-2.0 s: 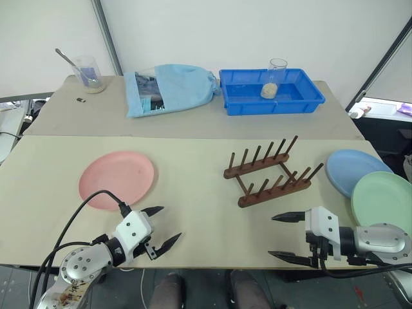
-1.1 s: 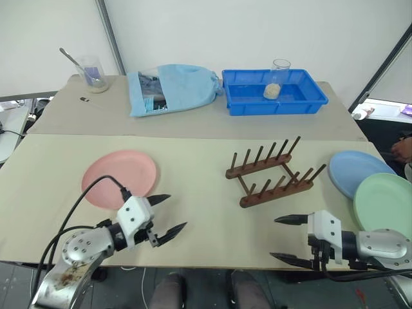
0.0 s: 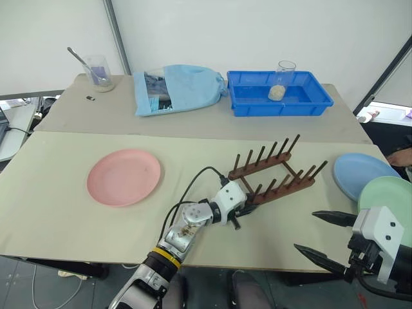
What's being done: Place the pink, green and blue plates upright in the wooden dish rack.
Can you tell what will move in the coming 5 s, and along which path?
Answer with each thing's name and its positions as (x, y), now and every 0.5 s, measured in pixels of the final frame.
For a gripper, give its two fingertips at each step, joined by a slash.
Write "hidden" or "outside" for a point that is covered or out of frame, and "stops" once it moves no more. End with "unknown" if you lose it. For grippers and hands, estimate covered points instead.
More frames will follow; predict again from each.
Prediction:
wooden dish rack: (277, 175) (278, 189) (275, 184) (276, 179) (277, 172) (275, 167) stops
pink plate: (119, 180) (119, 180) (119, 180) (119, 180) (119, 180) (119, 180) (119, 180) (119, 180) (119, 180) (122, 178) (135, 175)
left gripper: (252, 196)/(259, 205) (247, 200)/(250, 211) (232, 189)/(236, 216) (235, 193)/(238, 209) (245, 185)/(247, 192) (245, 182)/(248, 188) (238, 184)/(242, 191) (134, 172)/(158, 173) (97, 190)/(105, 181) (104, 196)/(107, 187) (106, 192)/(108, 187)
right gripper: (312, 213)/(294, 244) (312, 224)/(294, 255) (307, 223)/(290, 252) (306, 209)/(295, 227) (302, 191)/(294, 198) (298, 185)/(292, 191) (294, 189)/(284, 195) (253, 179)/(245, 203) (240, 176)/(234, 204) (230, 168)/(226, 198) (226, 163)/(223, 194)

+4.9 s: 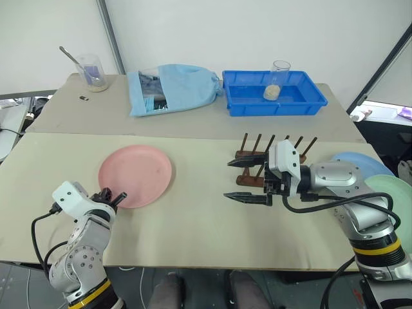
pink plate: (135, 176) (136, 169) (164, 135) (168, 138) (171, 135) (209, 76) (301, 92) (334, 121) (330, 136) (327, 145) (321, 148)
green plate: (392, 212) (392, 212) (392, 212) (392, 212) (382, 208) (393, 216) (390, 213) stops
blue plate: (364, 178) (364, 178) (364, 178) (364, 178) (354, 173) (365, 178) stops
left gripper: (106, 194)/(108, 189) (105, 183)/(107, 179) (131, 144)/(133, 140) (135, 148)/(138, 142) (115, 141)/(130, 140) (150, 131)/(167, 154) (209, 151)/(214, 189) (228, 157)/(229, 198) (232, 155)/(234, 197) (236, 155)/(239, 196) (246, 166)/(247, 207)
right gripper: (227, 164)/(223, 194) (225, 160)/(221, 194) (189, 138)/(189, 170) (185, 157)/(183, 164) (184, 156)/(181, 158) (213, 104)/(210, 105) (303, 109)/(301, 111) (337, 130)/(334, 131) (335, 137)/(332, 139) (371, 137)/(359, 139) (398, 196)/(364, 205)

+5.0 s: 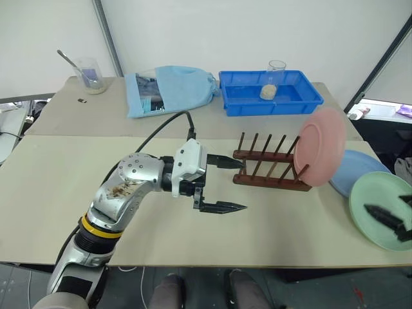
green plate: (389, 212) (389, 212) (392, 208) (394, 70) (310, 97) (294, 121) (291, 134) (290, 139) (290, 142) stops
left gripper: (246, 166)/(247, 207) (251, 167)/(251, 207) (252, 166)/(253, 207) (235, 150)/(240, 186) (221, 149)/(227, 184) (220, 147)/(226, 183) (222, 145)/(227, 181) (226, 152)/(230, 189) (230, 161)/(232, 199) (235, 170)/(234, 209) (236, 169)/(236, 207)
right gripper: (398, 196)/(364, 205) (363, 204)/(345, 213) (363, 204)/(356, 209) (372, 94)/(364, 97) (308, 105)/(304, 107) (298, 119)/(295, 120) (296, 120)/(293, 121) (311, 140)/(303, 143) (331, 166)/(317, 170) (351, 191)/(330, 198) (344, 187)/(340, 191)

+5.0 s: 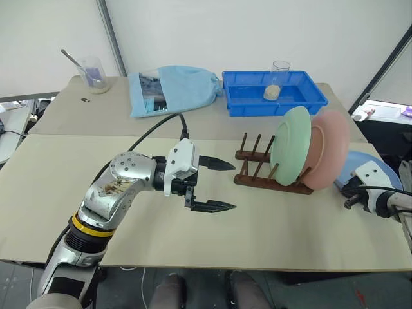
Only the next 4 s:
blue plate: (368, 178) (391, 126) (275, 44) (269, 71) (263, 98) (258, 120) (255, 135) (255, 141) (259, 142)
left gripper: (236, 169)/(236, 207) (223, 145)/(229, 180) (196, 142)/(204, 175) (199, 144)/(207, 177) (202, 145)/(210, 178) (205, 147)/(212, 180) (205, 145)/(212, 179) (205, 145)/(212, 178) (172, 164)/(180, 194)
right gripper: (344, 187)/(340, 191) (368, 140)/(364, 144) (273, 52)/(270, 53) (269, 71)/(266, 72) (265, 90)/(262, 91) (261, 105)/(259, 106) (259, 108)/(256, 108) (286, 89)/(258, 93) (329, 151)/(310, 183)

